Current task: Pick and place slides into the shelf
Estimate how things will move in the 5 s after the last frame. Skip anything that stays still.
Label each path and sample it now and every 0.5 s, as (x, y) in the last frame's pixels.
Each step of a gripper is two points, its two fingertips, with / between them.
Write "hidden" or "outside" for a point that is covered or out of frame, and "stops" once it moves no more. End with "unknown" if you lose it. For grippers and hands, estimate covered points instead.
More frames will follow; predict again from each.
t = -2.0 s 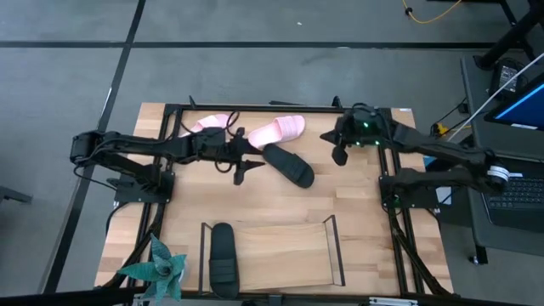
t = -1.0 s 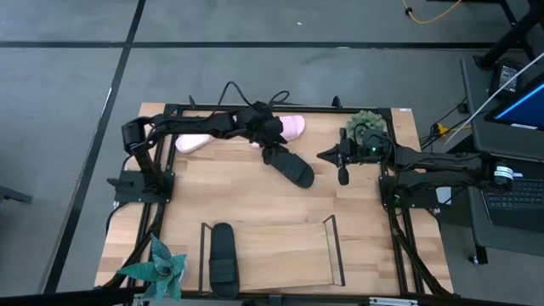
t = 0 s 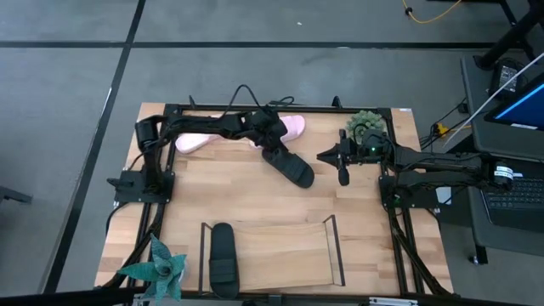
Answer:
black slide sandal: (288, 166) (288, 166) (288, 166) (288, 166) (289, 166) (282, 159) (270, 163) (256, 200) (255, 230) (255, 243) (255, 252)
robot's left gripper: (290, 152)/(292, 157) (292, 155)/(295, 160) (290, 160)/(293, 164) (293, 165)/(296, 169) (295, 165)/(296, 168) (285, 167)/(286, 168) (272, 167)/(272, 167) (251, 209)/(251, 209) (251, 237)/(251, 237) (251, 263)/(251, 263) (251, 268)/(251, 268)

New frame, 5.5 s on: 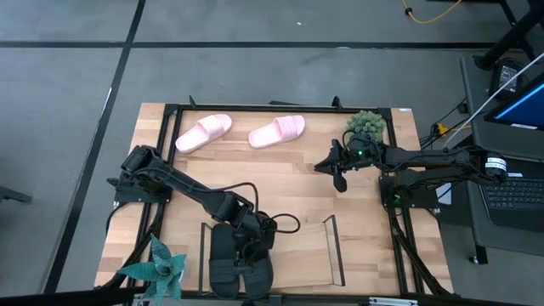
robot's left gripper: (253, 269)/(253, 269) (250, 268)/(250, 268) (251, 270)/(251, 270) (251, 270)/(251, 270) (249, 265)/(249, 266) (250, 259)/(250, 262) (250, 252)/(251, 259) (248, 250)/(250, 258) (249, 248)/(251, 256) (244, 256)/(245, 264) (239, 258)/(240, 265)

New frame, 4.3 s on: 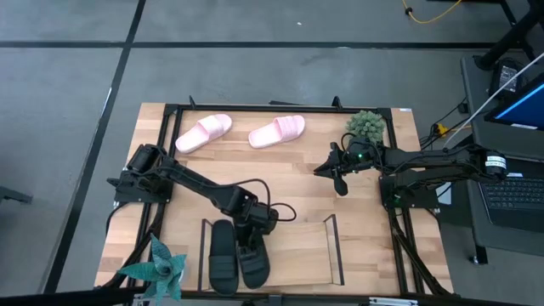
robot's left gripper: (247, 252)/(248, 259) (239, 258)/(240, 266) (242, 253)/(244, 261) (241, 255)/(242, 262) (237, 249)/(238, 256) (238, 244)/(239, 250) (253, 198)/(252, 206) (267, 167)/(265, 176) (270, 155)/(268, 163) (273, 132)/(272, 141) (267, 125)/(267, 133)
robot's right gripper: (314, 174)/(313, 172) (314, 174)/(313, 172) (314, 175)/(313, 172) (314, 175)/(313, 172) (314, 175)/(313, 172) (314, 175)/(314, 172) (314, 175)/(314, 172) (313, 174)/(313, 171) (313, 172)/(312, 169) (309, 159)/(309, 156) (308, 150)/(308, 147)

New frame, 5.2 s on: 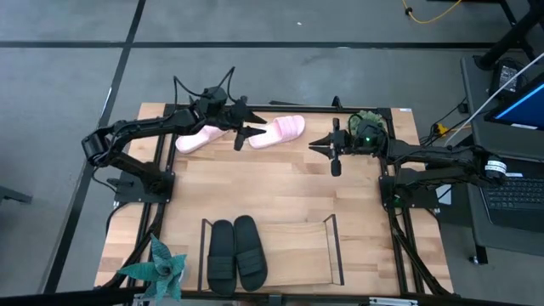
robot's left gripper: (267, 124)/(267, 132) (272, 134)/(271, 143) (272, 131)/(272, 140) (270, 126)/(270, 134) (268, 120)/(268, 129) (253, 101)/(254, 109) (217, 108)/(221, 116) (201, 117)/(205, 125) (197, 127)/(200, 135) (200, 125)/(201, 133) (204, 128)/(205, 136)

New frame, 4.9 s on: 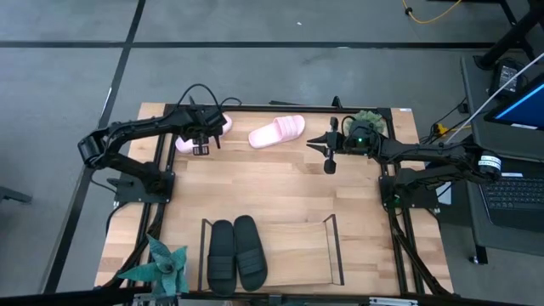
robot's left gripper: (203, 126)/(203, 134) (207, 131)/(208, 139) (209, 131)/(209, 139) (208, 132)/(208, 140) (206, 130)/(206, 137) (209, 130)/(208, 137) (209, 129)/(207, 136) (210, 125)/(209, 133) (210, 128)/(210, 132) (210, 127)/(210, 127) (213, 121)/(213, 121)

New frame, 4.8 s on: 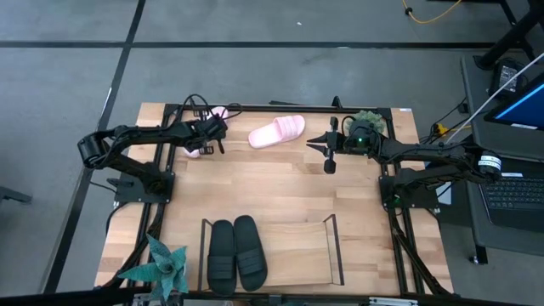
pink slide sandal: (207, 132) (226, 142) (246, 152) stops
robot's left gripper: (209, 125)/(209, 125) (217, 115)/(217, 115) (229, 121)/(229, 121) (236, 136)/(236, 136) (239, 140)/(239, 140) (238, 136)/(239, 143) (239, 143)/(239, 154) (237, 140)/(238, 149) (240, 141)/(241, 147) (241, 145)/(241, 145) (241, 140)/(241, 140)

